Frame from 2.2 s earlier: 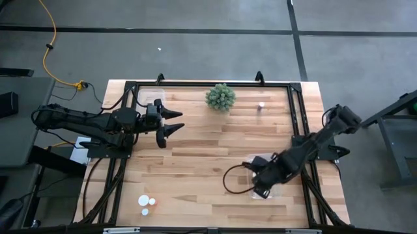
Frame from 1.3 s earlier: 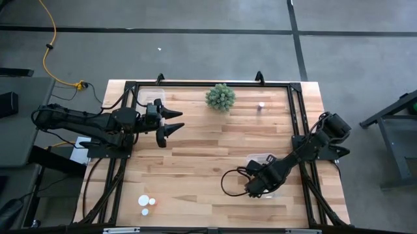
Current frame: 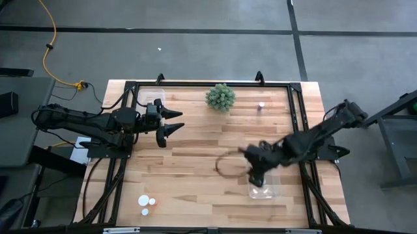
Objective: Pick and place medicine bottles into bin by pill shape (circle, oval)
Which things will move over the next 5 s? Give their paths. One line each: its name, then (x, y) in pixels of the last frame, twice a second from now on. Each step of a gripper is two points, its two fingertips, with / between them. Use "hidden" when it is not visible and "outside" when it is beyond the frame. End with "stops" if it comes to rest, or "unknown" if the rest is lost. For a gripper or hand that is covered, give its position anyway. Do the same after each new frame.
robot's left gripper: (183, 114)/(184, 124) (183, 114)/(184, 124) (183, 115)/(184, 124) (183, 115)/(184, 124) (183, 114)/(184, 124) (183, 115)/(185, 124) (184, 117)/(184, 127) (174, 146)/(172, 159) (155, 187)/(143, 200) (151, 211)/(138, 222) (153, 209)/(141, 218)
robot's right gripper: (246, 172)/(249, 162) (216, 135)/(218, 128) (214, 128)/(214, 119) stops

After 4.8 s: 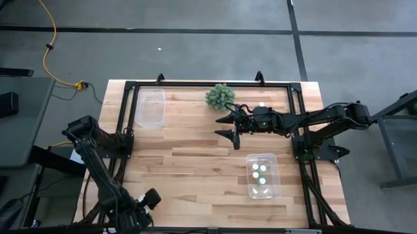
small white-capped medicine bottle: (146, 212) (146, 212) (146, 212) (146, 212) hidden hidden hidden hidden hidden (193, 122) (199, 125)
robot's left gripper: (152, 210)/(140, 220) (152, 208)/(139, 217) (150, 209)/(140, 214) (149, 210)/(142, 214) (149, 212)/(144, 215) (148, 211)/(144, 214) (148, 210)/(144, 213) (163, 177)/(160, 182) (183, 129)/(183, 134) (189, 119)/(190, 123) (201, 123)/(201, 127)
robot's right gripper: (214, 131)/(215, 122) (214, 130)/(216, 121) (215, 130)/(216, 121) (215, 130)/(216, 121) (215, 130)/(216, 121) (215, 130)/(216, 121) (215, 130)/(216, 121) (215, 130)/(216, 121) (214, 133)/(215, 123) (215, 132)/(217, 123) (207, 139)/(209, 128)

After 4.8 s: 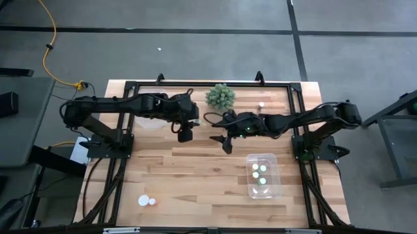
small white-capped medicine bottle: (197, 122) (201, 129) (201, 129) (202, 129) (202, 129) (202, 129) (202, 129) (202, 128) (199, 123) stops
robot's left gripper: (198, 119)/(198, 124) (201, 125)/(201, 130) (202, 126)/(203, 130) (203, 126)/(203, 131) (203, 125)/(203, 131) (203, 125)/(203, 131) (204, 124)/(204, 131) (187, 111)/(188, 117) (184, 123)/(185, 128) (195, 123)/(197, 132) (200, 124)/(200, 134)
robot's right gripper: (209, 138)/(211, 127) (204, 137)/(207, 126) (203, 136)/(205, 126) (203, 134)/(204, 128) (203, 133)/(204, 128) (203, 134)/(204, 129) (203, 133)/(204, 130) (202, 132)/(202, 128) (196, 127)/(197, 123) stops

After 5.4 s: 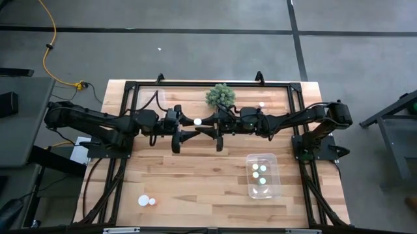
small white-capped medicine bottle: (197, 124) (198, 123) (198, 123) (198, 123) (198, 123) (198, 123) (200, 126) (204, 132) stops
robot's left gripper: (200, 124)/(201, 132) (201, 125)/(201, 131) (201, 125)/(201, 129) (201, 125)/(201, 129) (201, 125)/(201, 130) (201, 125)/(201, 129) (202, 128)/(202, 132) (205, 136)/(206, 140) stops
robot's right gripper: (195, 128)/(196, 123) (195, 127)/(196, 123) (195, 127)/(196, 123) (195, 127)/(196, 123) (195, 126)/(196, 122) (195, 128)/(196, 118) (208, 126)/(208, 116) (209, 136)/(207, 126) (209, 140)/(208, 131) stops

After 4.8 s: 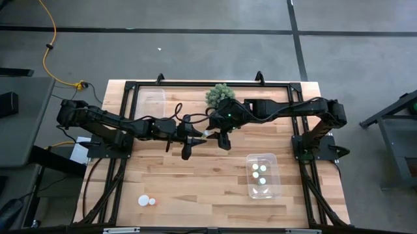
small white-capped medicine bottle: (205, 135) (205, 135) (208, 133) hidden hidden hidden hidden hidden hidden hidden (269, 176)
robot's left gripper: (206, 137)/(206, 141) (206, 137)/(206, 141) (204, 133)/(205, 140) (189, 120)/(191, 129) (187, 116)/(188, 125) stops
robot's right gripper: (207, 138)/(207, 131) (207, 137)/(207, 132) (210, 134)/(210, 130) (234, 143)/(234, 139) (256, 171)/(255, 166) (270, 187)/(270, 182) (271, 181)/(271, 176) (269, 177)/(269, 172) (268, 178)/(269, 173) (268, 180)/(269, 172) (270, 182)/(271, 171)

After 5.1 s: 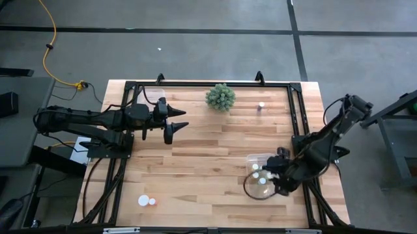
robot's left gripper: (186, 113)/(188, 123) (183, 112)/(183, 122) (180, 109)/(181, 119) (180, 108)/(181, 119) (182, 115)/(181, 128) (182, 116)/(181, 130) (177, 141)/(173, 157) (158, 185)/(151, 200) (156, 195)/(151, 210) stops
robot's right gripper: (268, 179)/(269, 169) (227, 147)/(229, 139) (220, 126)/(220, 116) stops

